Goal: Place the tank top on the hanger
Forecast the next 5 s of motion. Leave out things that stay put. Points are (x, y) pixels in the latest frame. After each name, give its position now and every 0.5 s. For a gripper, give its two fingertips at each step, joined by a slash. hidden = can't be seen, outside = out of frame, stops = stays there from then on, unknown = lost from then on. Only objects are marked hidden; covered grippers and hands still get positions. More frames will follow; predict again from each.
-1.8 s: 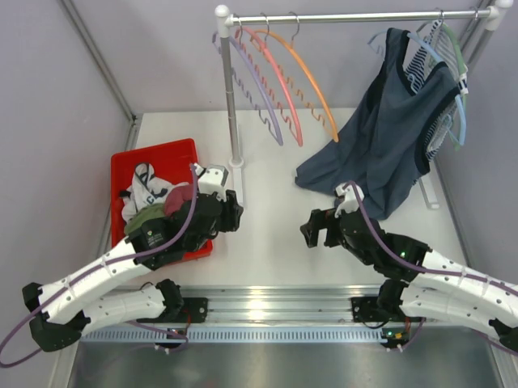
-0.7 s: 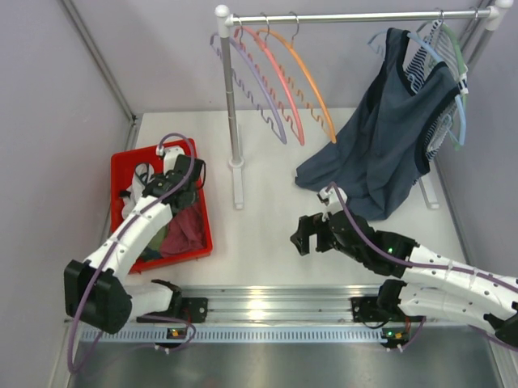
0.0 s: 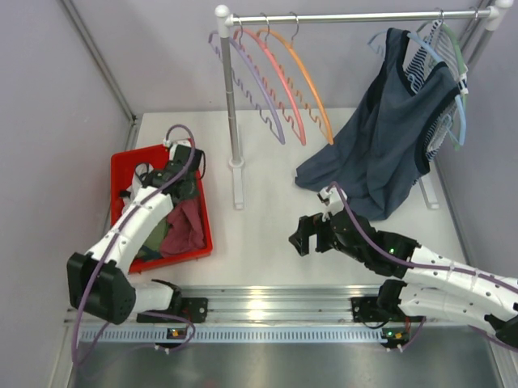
maroon tank top: (181, 221) (212, 215) (243, 209) (276, 219) (270, 228) (268, 231) (270, 231) (271, 231) (270, 231) (268, 231) (276, 219)
robot's left gripper: (184, 193)/(184, 193) (187, 140)/(187, 140) (231, 151)/(231, 151) (260, 184)/(260, 184) (229, 231)/(240, 231) (254, 227)/(263, 228) (274, 237)/(282, 240) (280, 241)/(280, 241) (268, 230)/(268, 230) (258, 223)/(258, 223) (248, 186)/(248, 186)
robot's right gripper: (290, 238)/(315, 228) (291, 233)/(317, 223) (295, 223)/(320, 214) (309, 221)/(334, 215) (302, 235)/(329, 230) (301, 231)/(320, 230) (297, 236)/(314, 236) (294, 239)/(312, 239) (282, 241)/(299, 241) (295, 242)/(295, 242) (324, 195)/(324, 195)

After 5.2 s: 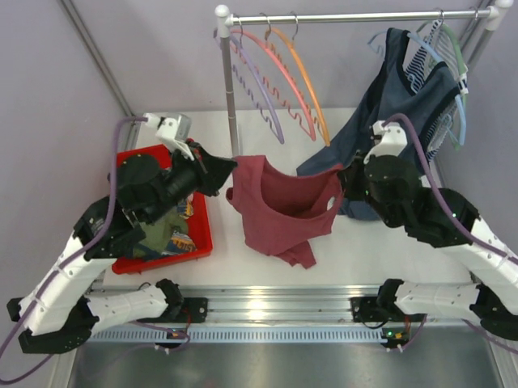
maroon tank top: (286, 209) (294, 191) (295, 207) (297, 223) (298, 231) stops
orange hanger: (299, 82) (298, 82) (298, 82) (298, 82) (299, 82) (299, 82) (298, 82) (300, 81) (303, 79) (307, 77) (318, 71)
robot's left gripper: (236, 161)/(236, 161) (241, 151)/(241, 151) (253, 240)/(253, 240) (252, 237)/(252, 237) (253, 240)/(253, 240) (255, 242)/(255, 242) (256, 241)/(256, 241) stops
robot's right gripper: (340, 172)/(341, 172) (362, 147)/(362, 147) (328, 244)/(336, 243) (311, 234)/(324, 233) (325, 153)/(341, 151) (304, 76)/(324, 72) (295, 75)/(311, 70) (298, 77)/(309, 73) (301, 78)/(304, 76) (307, 73)/(310, 72) (320, 67)/(322, 66)

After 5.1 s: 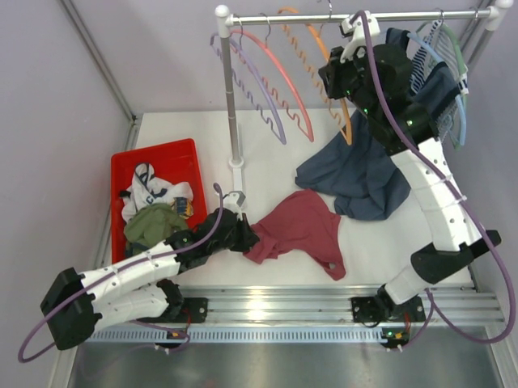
orange hanger: (320, 70) (349, 145) (342, 243) (342, 254) (340, 262) (336, 269) (327, 263) (318, 256) (309, 250) (303, 248) (297, 246)
robot's left gripper: (258, 239)/(258, 239) (261, 235)/(261, 235) (256, 225)/(256, 225) (254, 218)/(254, 218) (256, 217)/(256, 217) (257, 215)/(257, 215) (256, 215)/(256, 215) (259, 216)/(259, 216) (261, 216)/(261, 216) (262, 213)/(262, 213) (248, 212)/(255, 211)
robot's right gripper: (322, 69)/(324, 68) (356, 144)/(358, 144) (350, 242)/(351, 241) (348, 255)/(349, 254) (354, 258)/(356, 257) (343, 266)/(344, 265) (333, 258)/(334, 258) (325, 255)/(326, 255) (318, 251)/(319, 251) (302, 253)/(302, 252) (300, 247)/(301, 246)

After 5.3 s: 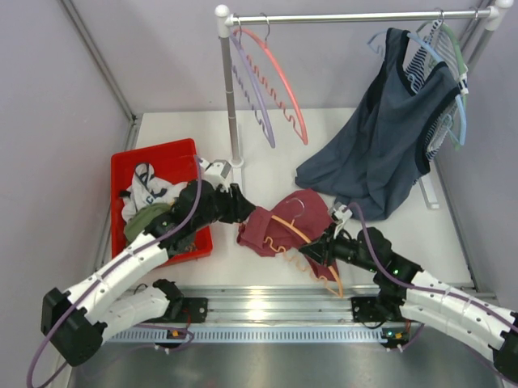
orange hanger: (293, 245) (292, 244) (290, 245) (288, 246) (283, 246) (280, 249) (278, 255) (279, 253) (277, 244) (274, 232) (269, 227)
robot's left gripper: (244, 206)/(254, 207) (270, 213)/(279, 218) (283, 216)/(292, 222) (289, 218)/(289, 218) (284, 222)/(284, 222) (286, 227)/(286, 227) (287, 231)/(287, 231) (287, 231)/(287, 231) (283, 221)/(283, 221) (272, 206)/(272, 206) (265, 199)/(265, 199)
robot's right gripper: (300, 248)/(301, 246) (296, 246)/(297, 245) (294, 247)/(295, 246) (292, 246)/(294, 245) (298, 236)/(311, 230) (311, 253)/(321, 252) (309, 269)/(319, 267) (314, 275)/(319, 274) (323, 266)/(323, 265) (329, 264)/(330, 264) (331, 264)/(331, 264)

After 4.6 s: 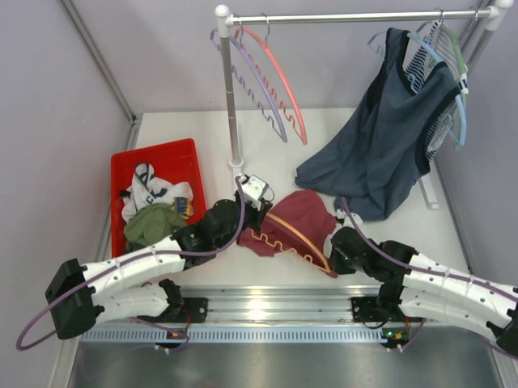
orange hanger: (274, 230) (269, 226) (267, 224) (266, 221) (266, 218) (266, 216) (265, 214) (265, 215) (266, 212) (269, 207) (270, 201)
robot's left gripper: (270, 203)/(270, 203) (264, 200)/(264, 200) (263, 198)/(263, 198) (264, 195)/(264, 195) (265, 191)/(265, 191) (264, 191)/(264, 191) (258, 186)/(258, 186) (260, 188)/(260, 188) (260, 184)/(260, 184) (258, 179)/(258, 179) (259, 173)/(259, 173)
robot's right gripper: (329, 264)/(330, 264) (332, 264)/(332, 264) (332, 261)/(333, 261) (329, 257)/(330, 257) (329, 255)/(330, 255) (331, 253)/(332, 253) (332, 255)/(332, 255) (328, 259)/(328, 259) (327, 254)/(327, 254) (327, 253)/(327, 253) (326, 259)/(327, 259)

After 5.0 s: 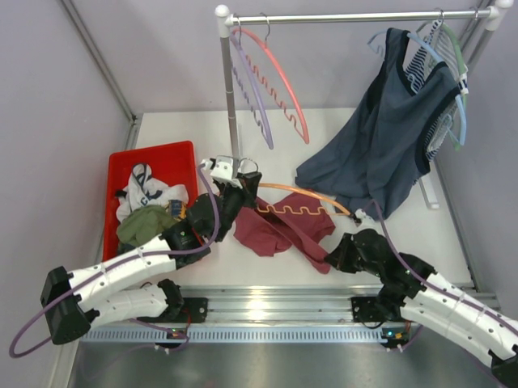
orange hanger: (270, 200) (268, 205) (265, 206) (264, 207) (262, 206) (260, 205) stops
robot's left gripper: (259, 173)/(259, 173) (258, 177)/(258, 177) (255, 180)/(255, 180) (256, 183)/(256, 183) (250, 181)/(250, 181) (247, 179)/(247, 179) stops
robot's right gripper: (326, 259)/(327, 259) (338, 247)/(338, 247) (344, 242)/(344, 242) (346, 232)/(346, 232) (343, 236)/(343, 236) (341, 239)/(341, 239) (339, 239)/(339, 239) (336, 243)/(336, 243) (334, 245)/(334, 245) (334, 244)/(334, 244) (340, 236)/(340, 237)

